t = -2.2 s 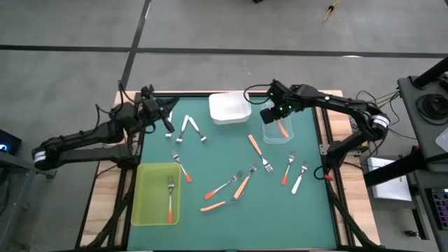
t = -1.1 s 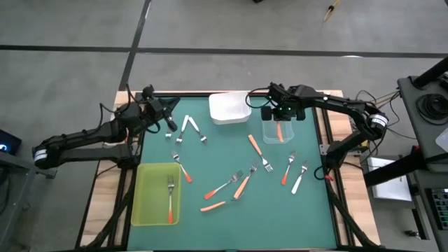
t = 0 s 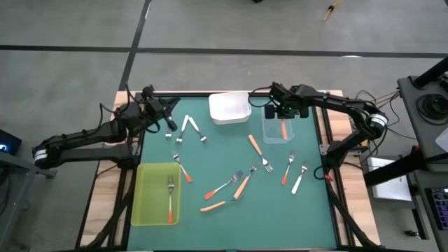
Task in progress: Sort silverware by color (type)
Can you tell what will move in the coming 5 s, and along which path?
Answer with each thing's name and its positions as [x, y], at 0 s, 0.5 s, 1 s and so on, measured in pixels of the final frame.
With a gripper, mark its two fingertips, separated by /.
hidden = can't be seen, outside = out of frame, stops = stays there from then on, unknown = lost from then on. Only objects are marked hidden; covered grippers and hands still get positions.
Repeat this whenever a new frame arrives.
robot's right gripper: [281, 116]/[282, 116] [281, 116]/[282, 116] [281, 116]/[281, 116] [280, 117]/[280, 117] [279, 117]/[280, 117] [278, 116]/[278, 116] [273, 113]/[273, 113] [271, 116]/[272, 116] stops

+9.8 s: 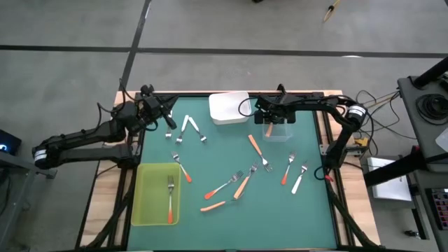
robot's right gripper: [269, 121]/[273, 121] [269, 120]/[271, 120] [267, 117]/[268, 117] [270, 113]/[271, 113] [265, 108]/[265, 107] [268, 108]/[269, 108] [268, 113]/[268, 112] [267, 112]/[267, 111] [266, 113]/[268, 111] [269, 103]/[271, 102] [274, 101]/[274, 101]

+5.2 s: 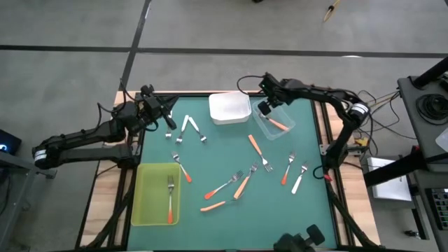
robot's left gripper: [179, 95]/[179, 95] [179, 95]/[179, 95] [179, 95]/[179, 95] [179, 95]/[179, 95] [179, 95]/[179, 95] [179, 95]/[179, 95] [179, 94]/[179, 94] [179, 95]/[179, 95] [179, 95]/[179, 95] [194, 110]/[194, 110] [200, 125]/[200, 125]
robot's right gripper: [274, 101]/[274, 101] [282, 99]/[282, 99] [290, 101]/[290, 101] [300, 118]/[300, 118] [290, 126]/[290, 126] [287, 114]/[287, 114] [275, 97]/[275, 97] [281, 99]/[281, 99] [281, 95]/[281, 95] [267, 112]/[267, 112] [262, 117]/[262, 117]

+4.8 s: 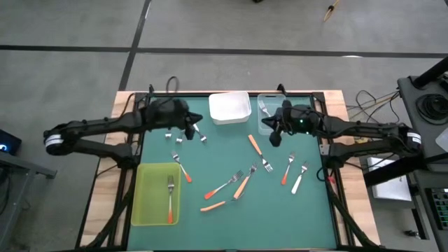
robot's left gripper: [203, 117]/[203, 117] [197, 131]/[197, 131] [193, 126]/[192, 127] [194, 122]/[192, 128] [197, 123]/[195, 129] [198, 124]/[196, 130] [198, 125]/[196, 131] [198, 127]/[197, 133] [197, 130]/[196, 132] [194, 130]/[194, 130] [199, 124]/[199, 124]

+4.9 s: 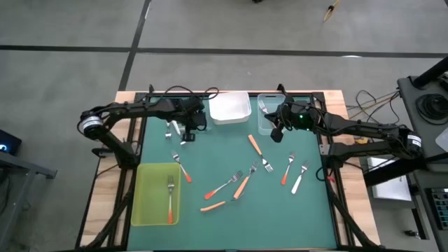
white-handled fork: hidden hidden hidden [195, 129] [196, 132] [199, 135] [201, 139] [202, 142] [204, 144] stops
robot's left gripper: [198, 125]/[198, 125] [199, 130]/[199, 132] [198, 127]/[198, 134] [197, 132]/[198, 137] [197, 136]/[197, 140] [198, 140]/[198, 140] [199, 142]/[199, 143] [201, 145]/[201, 146] [201, 143]/[201, 148] [201, 143]/[201, 144] [202, 147]/[202, 147]

